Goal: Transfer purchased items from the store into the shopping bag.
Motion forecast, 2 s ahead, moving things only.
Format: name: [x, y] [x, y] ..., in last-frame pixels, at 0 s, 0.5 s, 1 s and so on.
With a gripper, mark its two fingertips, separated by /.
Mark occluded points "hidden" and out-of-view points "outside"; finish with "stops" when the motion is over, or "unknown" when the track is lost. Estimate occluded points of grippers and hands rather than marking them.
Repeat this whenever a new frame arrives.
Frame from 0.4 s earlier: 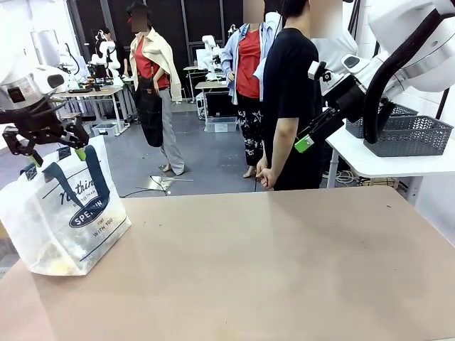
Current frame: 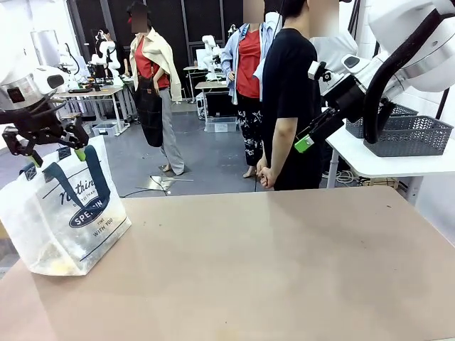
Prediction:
robot's left gripper: [81, 160]/[43, 165] [99, 162]/[63, 166] [132, 155]/[114, 159] [136, 139]/[129, 136] [134, 145]/[129, 139]

